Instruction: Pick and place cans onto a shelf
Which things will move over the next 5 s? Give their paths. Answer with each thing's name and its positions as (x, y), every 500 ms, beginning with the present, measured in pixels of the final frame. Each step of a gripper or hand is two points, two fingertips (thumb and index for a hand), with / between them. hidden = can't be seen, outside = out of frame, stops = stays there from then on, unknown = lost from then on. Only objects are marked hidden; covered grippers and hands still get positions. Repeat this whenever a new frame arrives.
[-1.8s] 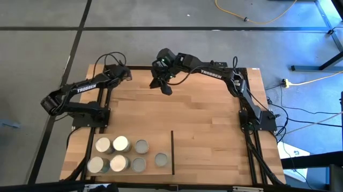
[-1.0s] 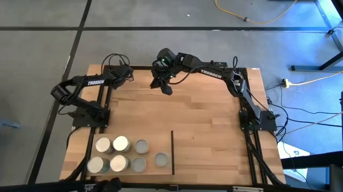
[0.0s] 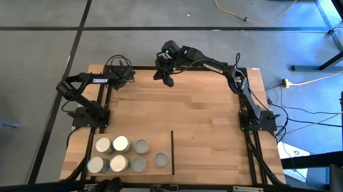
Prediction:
robot's right gripper: (154, 80)/(153, 78) (154, 80)/(153, 78) (155, 75)/(155, 74) (156, 72)/(156, 70) stops

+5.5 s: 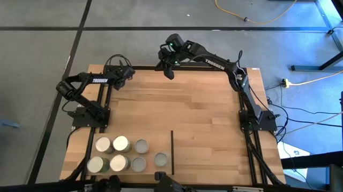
robot's left gripper: (116, 76)/(116, 76) (118, 80)/(118, 80) (126, 84)/(126, 84) (125, 79)/(125, 79) (117, 72)/(117, 72) (117, 73)/(117, 73) (115, 70)/(115, 70) (116, 70)/(116, 70) (115, 71)/(115, 71) (123, 72)/(123, 72) (120, 75)/(120, 75)
robot's right gripper: (155, 70)/(155, 69) (155, 71)/(155, 69) (155, 70)/(155, 69) (149, 69)/(149, 67) (141, 78)/(140, 76) (140, 82)/(140, 80) (142, 85)/(142, 83) (142, 84)/(142, 82) (143, 84)/(143, 82) (143, 84)/(143, 82) (146, 79)/(145, 77)

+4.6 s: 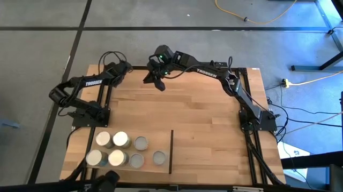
robot's left gripper: (121, 71)/(121, 71) (120, 75)/(120, 75) (119, 75)/(120, 75) (117, 74)/(117, 74) (119, 75)/(119, 75) (121, 76)/(121, 76) (124, 79)/(125, 79) (116, 71)/(116, 71) (117, 75)/(117, 75) (118, 76)/(118, 76) (120, 77)/(120, 77)
robot's right gripper: (144, 83)/(143, 81) (146, 78)/(146, 77) (147, 77)/(147, 75) (148, 76)/(148, 74) (149, 73)/(149, 72) (150, 73)/(150, 71) stops

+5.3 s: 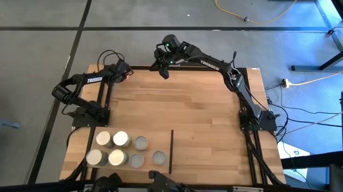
small orange-labeled can: (124, 77) (134, 85) (144, 94) (149, 100) (149, 100) (149, 100) (149, 100) (149, 100) (150, 100) (150, 100) (149, 97)
robot's left gripper: (123, 78)/(123, 78) (132, 83)/(132, 83) (142, 93)/(142, 93) (148, 101)/(148, 101) (141, 88)/(141, 88) (131, 84)/(132, 84) (124, 85)/(124, 85) stops
robot's right gripper: (150, 70)/(150, 69) (150, 70)/(150, 69) (153, 75)/(152, 74) (165, 85)/(164, 84) (162, 91)/(161, 90) (155, 96)/(154, 95) (153, 100)/(152, 97) (154, 105)/(152, 103) (153, 104)/(152, 102) stops

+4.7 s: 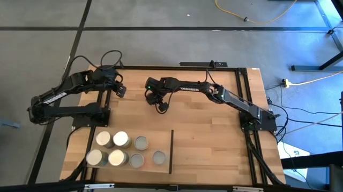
small orange-labeled can: (150, 100) (148, 95) (146, 90) (147, 93) (150, 101) (152, 109) (152, 108) (147, 102) (144, 98) (143, 93) (142, 88)
robot's left gripper: (123, 84)/(123, 84) (123, 84)/(123, 84) (123, 84)/(123, 84) (123, 84)/(123, 85) (121, 86)/(121, 86) (121, 86)/(121, 86) (123, 88)/(123, 88) (130, 93)/(130, 93) (133, 96)/(133, 98) (136, 95)/(136, 97) (134, 86)/(135, 88)
robot's right gripper: (152, 103)/(152, 103) (152, 103)/(152, 103) (149, 98)/(149, 97) (147, 96)/(146, 95) (150, 103)/(150, 103) (156, 111)/(156, 111) (156, 112)/(155, 112) (148, 104)/(148, 104) (145, 100)/(145, 100) (143, 96)/(143, 96) (143, 89)/(142, 88)

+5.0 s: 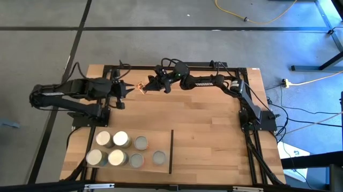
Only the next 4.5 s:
small orange-labeled can: (142, 88) (142, 88) (143, 87) (143, 87) (144, 89) (144, 90) (143, 91) (142, 93) (143, 97) (143, 97)
hand on the right: outside outside outside outside outside outside (48, 12)/(46, 17) (104, 16)/(102, 21) (183, 9)/(182, 15) (220, 11)/(218, 16)
robot's left gripper: (134, 85)/(135, 88) (136, 82)/(137, 85) (139, 83)/(139, 86) (139, 83)/(140, 84) (141, 84)/(141, 84) (141, 85)/(141, 85) (141, 87)/(141, 87) (139, 89)/(139, 89) (140, 91)/(140, 91) (139, 92)/(139, 92)
robot's right gripper: (143, 88)/(142, 88) (143, 88)/(142, 88) (143, 88)/(142, 88) (143, 88)/(143, 88) (143, 90)/(143, 89) (148, 90)/(146, 90) (153, 81)/(152, 81) (157, 88)/(155, 88) (157, 82)/(155, 81) (161, 69)/(161, 69)

